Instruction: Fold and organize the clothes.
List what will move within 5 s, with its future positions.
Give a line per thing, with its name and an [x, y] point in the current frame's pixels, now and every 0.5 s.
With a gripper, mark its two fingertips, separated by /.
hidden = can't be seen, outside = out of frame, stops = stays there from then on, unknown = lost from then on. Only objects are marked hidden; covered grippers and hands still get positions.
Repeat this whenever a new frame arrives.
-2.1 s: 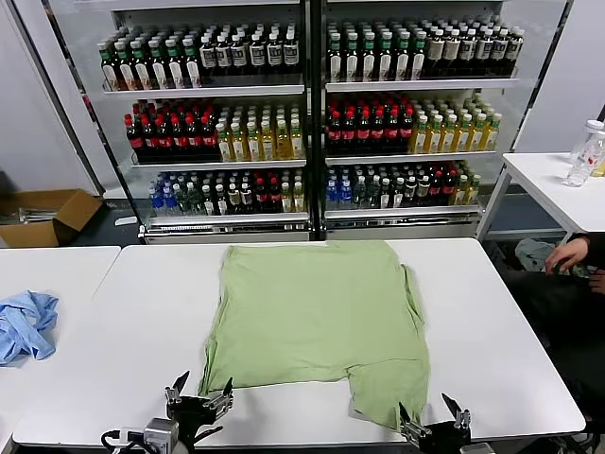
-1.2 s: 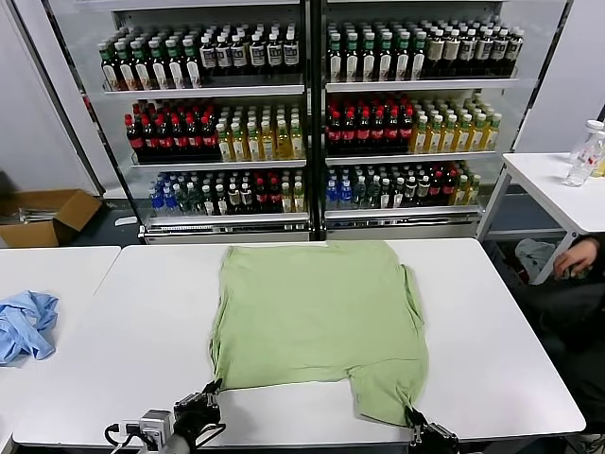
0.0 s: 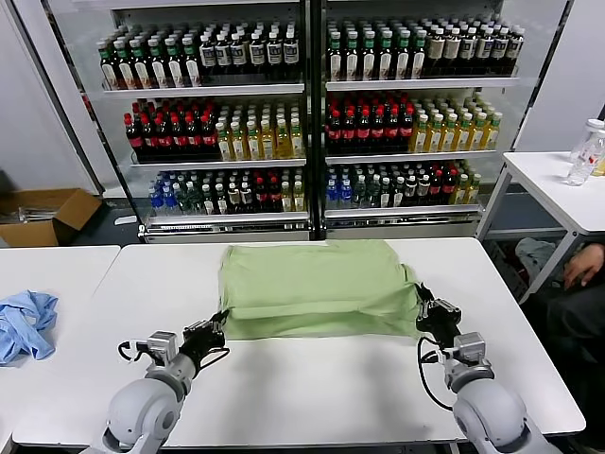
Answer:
light green shirt: [319, 290] [319, 290] [319, 290] [318, 292] [318, 304] [321, 331] stops
robot's left gripper: [224, 313]/[226, 313] [216, 313]/[236, 314] [212, 323]/[239, 324] [222, 327]/[230, 326] [221, 340]/[223, 339] [211, 375]/[215, 375] [185, 340]/[213, 340] [196, 298]/[230, 298] [199, 289]/[230, 287] [213, 293]/[228, 292] [218, 292]/[220, 292]
robot's right gripper: [425, 284]/[420, 285] [445, 288]/[418, 294] [445, 318]/[415, 322] [417, 325]/[408, 326] [419, 346]/[417, 346] [439, 358]/[429, 360] [436, 292]/[405, 297] [397, 247]/[367, 250] [385, 252]/[358, 255] [374, 260]/[362, 261] [370, 247]/[368, 247]

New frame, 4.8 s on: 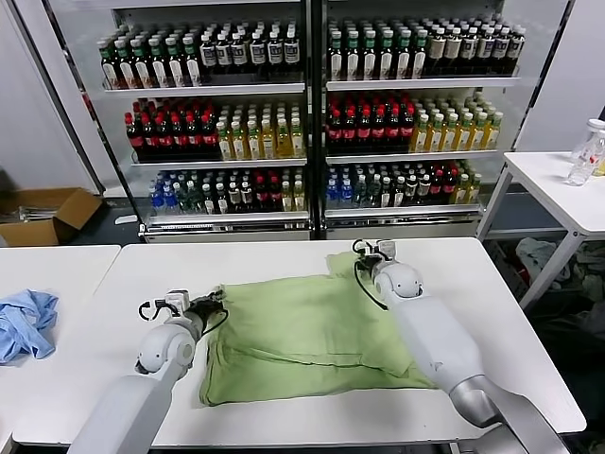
light green shirt: [320, 334] [320, 331] [324, 346] [325, 349] [326, 352] [327, 355] [280, 349] [256, 341] [287, 344] stops
robot's left gripper: [218, 295]/[223, 295] [213, 284]/[215, 283] [219, 308]/[221, 308] [216, 331]/[230, 332] [211, 347]/[236, 348] [222, 353]/[227, 353] [187, 338]/[189, 337] [166, 303]/[167, 302] [276, 312]/[277, 310] [280, 305]/[297, 299] [209, 339]/[241, 333]
robot's right gripper: [369, 257]/[366, 257] [382, 241]/[380, 241] [416, 285]/[414, 285] [436, 324]/[421, 324] [455, 335]/[418, 337] [463, 333]/[423, 335] [469, 327]/[429, 329] [466, 328]/[427, 329] [465, 329]/[426, 330] [460, 329]/[421, 330] [458, 329]/[419, 330]

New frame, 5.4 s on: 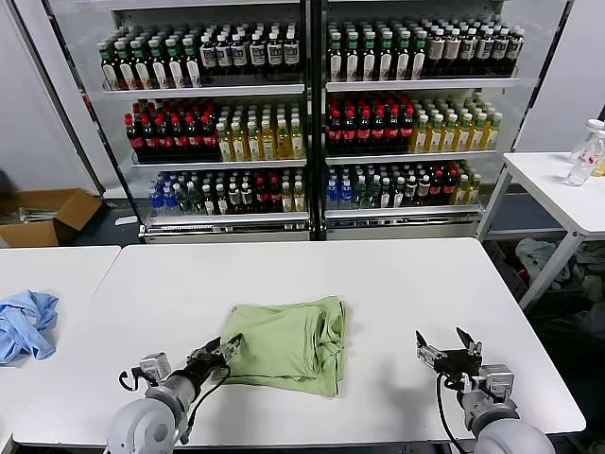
light green shirt: [285, 344] [283, 343] [262, 339] [183, 324] [202, 306] [262, 310] [281, 318] [281, 318] [287, 316] [329, 308] [351, 306]
robot's left gripper: [216, 344]/[241, 339] [236, 331]/[242, 328] [232, 318]/[233, 317] [124, 291]/[125, 290] [186, 285]/[188, 284] [302, 287]/[304, 286] [307, 278]/[325, 273] [203, 300]/[236, 289] [174, 311]/[209, 299] [174, 312]/[208, 299] [178, 313]/[213, 302]
robot's right gripper: [460, 331]/[421, 332] [465, 332]/[426, 333] [474, 333]/[434, 334] [467, 329]/[426, 330] [462, 322]/[421, 324] [460, 316]/[418, 319] [428, 311]/[391, 313] [353, 310]/[320, 313] [335, 316]/[317, 317] [367, 300]/[365, 300] [411, 279]/[405, 280]

